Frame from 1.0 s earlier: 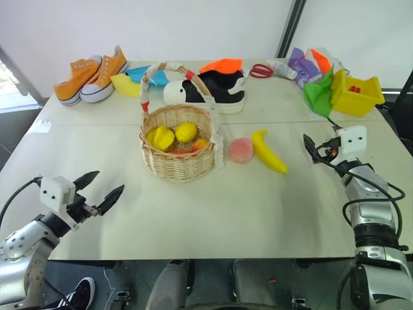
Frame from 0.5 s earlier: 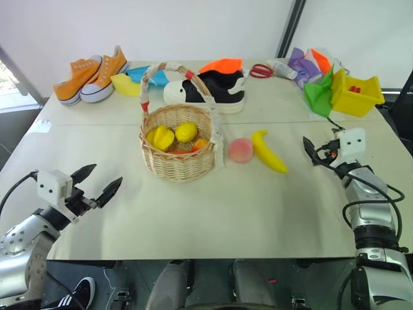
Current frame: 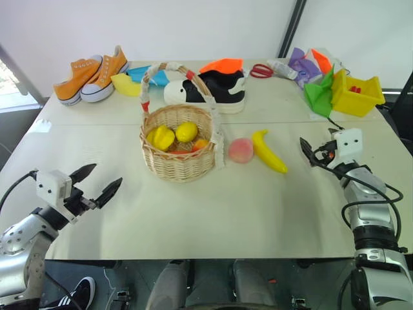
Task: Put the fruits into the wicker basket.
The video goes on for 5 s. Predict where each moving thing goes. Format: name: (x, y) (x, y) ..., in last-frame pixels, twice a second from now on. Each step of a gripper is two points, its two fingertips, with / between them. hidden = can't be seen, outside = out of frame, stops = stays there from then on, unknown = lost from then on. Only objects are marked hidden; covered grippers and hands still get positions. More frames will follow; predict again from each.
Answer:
yellow banana: (267, 152) (267, 152) (270, 148) (276, 140) (279, 141) (242, 176) (198, 151) (177, 110) (181, 119) (185, 139) (185, 139)
left gripper: (97, 163)/(123, 178) (110, 168)/(132, 191) (119, 170)/(139, 195) (117, 170)/(138, 195) (117, 171)/(137, 196) (114, 168)/(134, 191) (111, 165)/(132, 188) (111, 163)/(132, 186) (111, 164)/(132, 186) (110, 167)/(132, 189) (121, 178)/(137, 204)
right gripper: (300, 137)/(328, 129) (269, 159)/(291, 145) (268, 156)/(287, 145) (273, 153)/(288, 145) (276, 157)/(288, 152) (253, 198)/(262, 182) (209, 175)/(219, 159) (179, 129)/(192, 118) (186, 138)/(204, 123) (220, 164)/(232, 141) (257, 178)/(276, 156)

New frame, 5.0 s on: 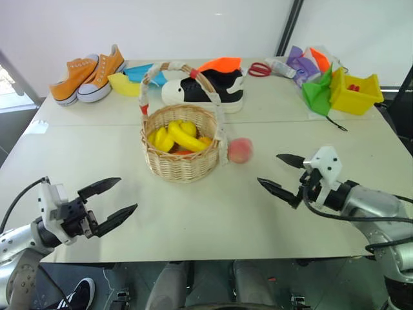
yellow banana: (185, 139) (185, 139) (185, 139) (188, 138) hidden (187, 138) (188, 138) (187, 138) (187, 138) (228, 139) (307, 141)
pink peach: (241, 150) (241, 150) (239, 150) (250, 150) (206, 137) (178, 123) (167, 117) (164, 116) (164, 115) (205, 118) (289, 116)
wicker basket: (183, 134) (183, 134) (183, 134) (185, 134) (184, 134) (184, 134) (185, 134) (184, 134) (184, 133) (226, 134) (308, 134)
left gripper: (121, 178)/(137, 204) (127, 172)/(144, 198) (126, 172)/(144, 198) (125, 172)/(143, 197) (120, 167)/(138, 191) (118, 165)/(136, 189) (120, 166)/(139, 191) (118, 162)/(138, 186) (113, 159)/(135, 181) (117, 156)/(139, 178) (137, 147)/(155, 171)
right gripper: (257, 178)/(276, 156) (236, 152)/(256, 137) (227, 156)/(245, 141) (239, 155)/(257, 143) (195, 147)/(216, 126) (178, 138)/(199, 114) (196, 140)/(216, 114) (218, 135)/(239, 115) (214, 121)/(229, 112) (259, 116)/(268, 114) (349, 123)/(358, 122)

